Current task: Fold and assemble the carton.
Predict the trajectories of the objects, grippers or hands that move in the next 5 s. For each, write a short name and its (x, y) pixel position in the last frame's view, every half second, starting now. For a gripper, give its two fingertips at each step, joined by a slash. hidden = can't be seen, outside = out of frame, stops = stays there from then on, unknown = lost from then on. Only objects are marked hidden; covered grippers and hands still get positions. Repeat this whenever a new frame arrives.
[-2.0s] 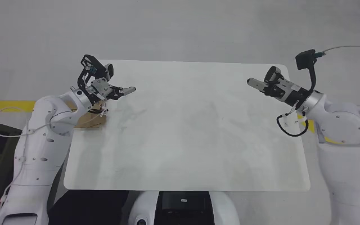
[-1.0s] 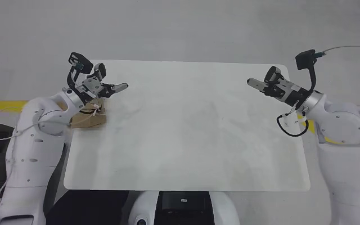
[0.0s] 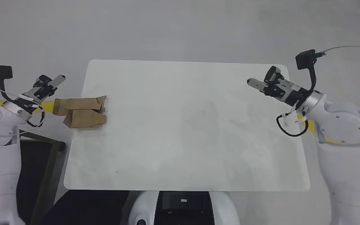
brown cardboard carton: (82, 111) (82, 111) (82, 111) (82, 111) (82, 111) (82, 111) (80, 99) (78, 86) (86, 72) (131, 56) (167, 76)
robot's left gripper: (50, 79)/(63, 77) (50, 79)/(64, 77) (24, 89)/(29, 76) (15, 105)/(21, 88) (38, 115)/(46, 99) (54, 119)/(57, 101) (62, 114)/(62, 103) (57, 97)/(57, 97) (57, 60)/(57, 60) (107, 37)/(107, 36) (148, 56)/(148, 56)

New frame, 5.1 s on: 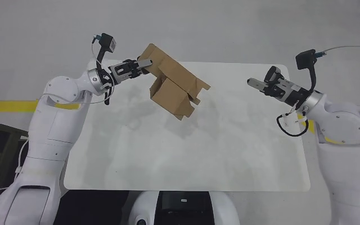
brown cardboard carton: (174, 82) (173, 82) (172, 82) (172, 82) (184, 104) (194, 121) (194, 122) (195, 123) (193, 124) (192, 123) (202, 100)
robot's left gripper: (152, 61)/(152, 61) (153, 63)/(153, 63) (153, 63)/(153, 63) (151, 62)/(151, 62) (172, 80)/(172, 80) (187, 93)/(187, 93) (188, 93)/(188, 93) (186, 94)/(186, 94) (185, 96)/(185, 96) (181, 90)/(181, 87) (171, 89)/(171, 76)
robot's right gripper: (248, 82)/(264, 71) (248, 82)/(264, 71) (248, 82)/(264, 71) (244, 85)/(253, 80) (230, 90)/(230, 91) (222, 94)/(215, 96) (218, 98)/(213, 99) (209, 114)/(204, 111) (198, 118)/(196, 118) (197, 114)/(197, 114) (211, 86)/(211, 86)

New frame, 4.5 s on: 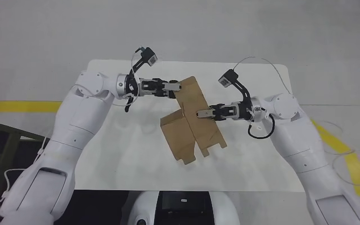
brown cardboard carton: (192, 123) (202, 100) (210, 82) (210, 81) (209, 79) (206, 81) (206, 81) (203, 80) (198, 79) (195, 96) (194, 120)
robot's left gripper: (181, 90)/(181, 87) (171, 89)/(171, 76) (174, 91)/(174, 77) (174, 91)/(174, 77) (177, 91)/(180, 75) (179, 89)/(182, 74) (184, 85)/(186, 78) (185, 82)/(185, 81) (178, 78)/(178, 78) (176, 93)/(176, 93) (175, 113)/(175, 113)
robot's right gripper: (197, 114)/(197, 114) (211, 86)/(211, 86) (220, 80)/(219, 80) (220, 79)/(220, 79) (217, 78)/(217, 78) (213, 80)/(213, 80) (214, 79)/(214, 80) (209, 81)/(209, 81) (221, 71)/(213, 83) (238, 83)/(222, 95) (231, 116)/(218, 118)

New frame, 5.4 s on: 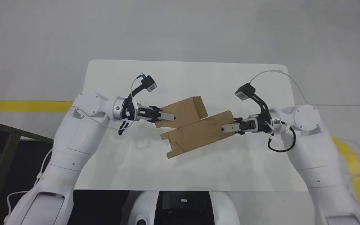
brown cardboard carton: (193, 125) (193, 127) (197, 119) (197, 115) (194, 114) (192, 114) (191, 114) stops
robot's left gripper: (176, 118)/(176, 118) (176, 120)/(176, 120) (174, 115)/(174, 112) (168, 113)/(163, 105) (168, 111)/(160, 103) (169, 110)/(164, 101) (168, 111)/(165, 101) (170, 109)/(168, 101) (171, 107)/(170, 101) (170, 107)/(171, 103) (170, 107)/(170, 107)
robot's right gripper: (224, 129)/(215, 128) (214, 130)/(213, 129) (216, 125)/(216, 125) (213, 121)/(213, 121) (212, 119)/(212, 119) (209, 119)/(209, 119) stops

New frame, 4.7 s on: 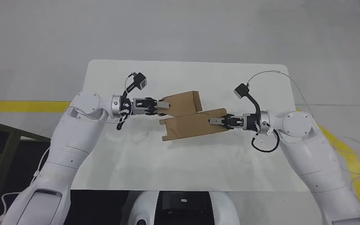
brown cardboard carton: (190, 115) (188, 112) (185, 113) (183, 116) (184, 120) (183, 121) (184, 121) (188, 122) stops
robot's left gripper: (170, 108)/(171, 105) (170, 106)/(170, 106) (170, 107)/(170, 107) (171, 109)/(171, 109) (173, 115)/(173, 115) stops
robot's right gripper: (208, 121)/(208, 121) (209, 118)/(209, 118) (230, 88)/(226, 93) (212, 106)/(199, 108) (204, 111)/(194, 113) (205, 109)/(196, 111) (206, 109)/(194, 112) (203, 110)/(190, 115) (193, 115)/(188, 116) (187, 117)/(186, 117) (186, 116)/(186, 116)

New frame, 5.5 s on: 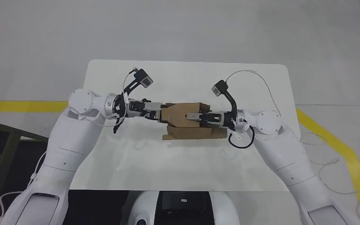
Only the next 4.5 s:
brown cardboard carton: (191, 121) (189, 121) (187, 121) (189, 119) (190, 118) (188, 119) (185, 121) (186, 117) (189, 110) (191, 102)
robot's left gripper: (171, 115)/(161, 106) (180, 117)/(169, 109) (182, 118)/(178, 114) (179, 112)/(171, 105) (171, 106)/(164, 96) (170, 104)/(162, 94) (171, 104)/(163, 94) (170, 104)/(161, 94) (172, 108)/(163, 98) (176, 113)/(168, 102)
robot's right gripper: (186, 116)/(186, 116) (182, 115)/(182, 115) (180, 117)/(180, 117) (183, 112)/(183, 112) (185, 112)/(185, 112) (182, 118)/(181, 118) (177, 122)/(177, 122) (185, 109)/(185, 110) (191, 97)/(191, 97) (189, 94)/(189, 94)

